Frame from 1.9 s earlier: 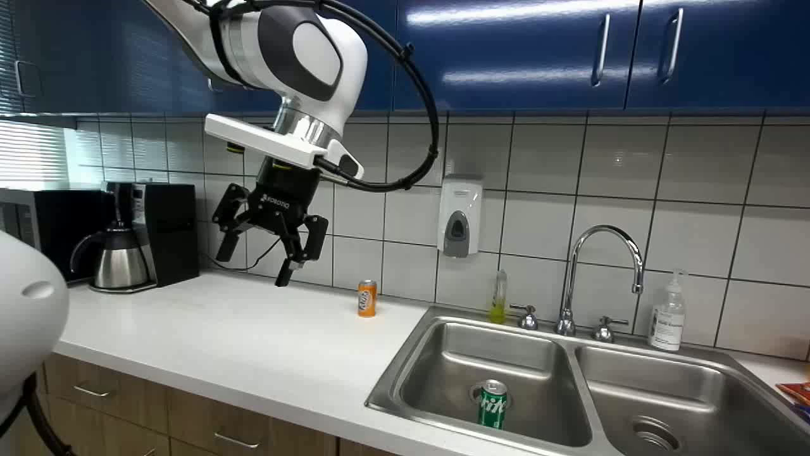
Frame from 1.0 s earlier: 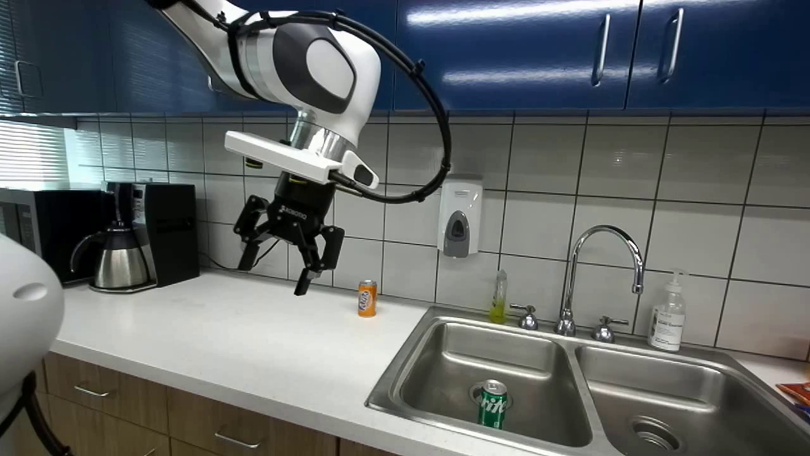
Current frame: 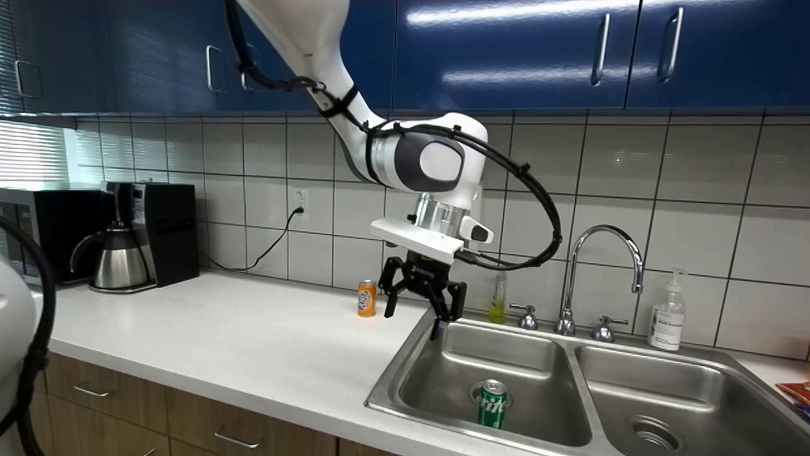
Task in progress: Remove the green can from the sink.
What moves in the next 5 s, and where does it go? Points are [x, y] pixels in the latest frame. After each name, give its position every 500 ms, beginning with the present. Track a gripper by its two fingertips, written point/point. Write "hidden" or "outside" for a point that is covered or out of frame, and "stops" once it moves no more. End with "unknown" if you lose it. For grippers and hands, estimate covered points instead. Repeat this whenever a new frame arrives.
gripper: [434, 339]/[390, 319] [475, 358]/[434, 338] [498, 378]/[457, 360] [507, 389]/[467, 373] [508, 401]/[469, 384] [513, 408]/[475, 392] [513, 410]/[475, 394] [513, 409]/[476, 394] [512, 407]/[475, 391] [511, 408]/[475, 392] [504, 410]/[480, 400]

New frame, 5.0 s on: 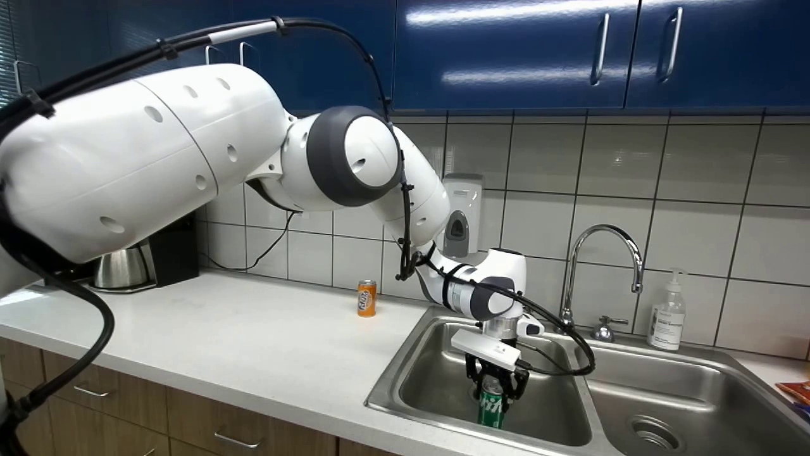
green soda can: [492, 404] [490, 401] [486, 382] [481, 362] [464, 350] [429, 344] [386, 339] [354, 336] [343, 339] [344, 347] [345, 355]
gripper: [504, 410]/[480, 400] [502, 408]/[478, 398] [498, 386]/[474, 377] [496, 364]/[472, 355] [481, 354]/[456, 344] [447, 346]/[421, 336] [402, 341]/[376, 332] [368, 335]/[342, 328] [358, 339]/[332, 332] [355, 352]/[329, 345] [360, 354]/[334, 348]

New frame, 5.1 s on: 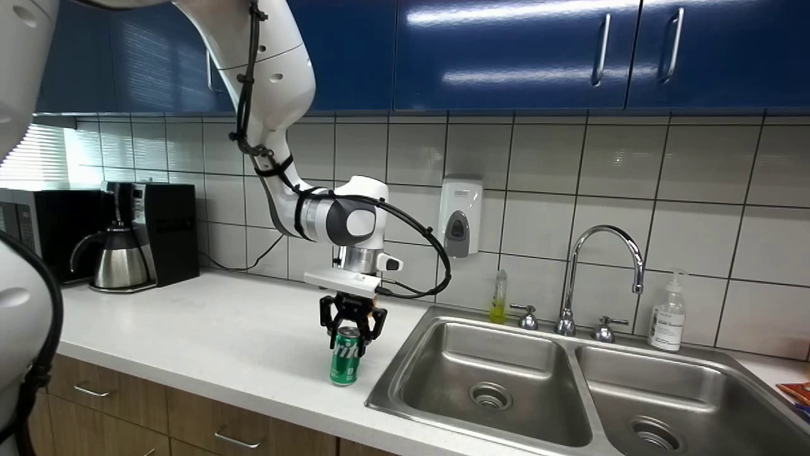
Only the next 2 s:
gripper: [360, 354]/[335, 348] [366, 354]/[334, 346] [370, 352]/[332, 343] [371, 333]/[331, 325] [363, 320]/[322, 312]

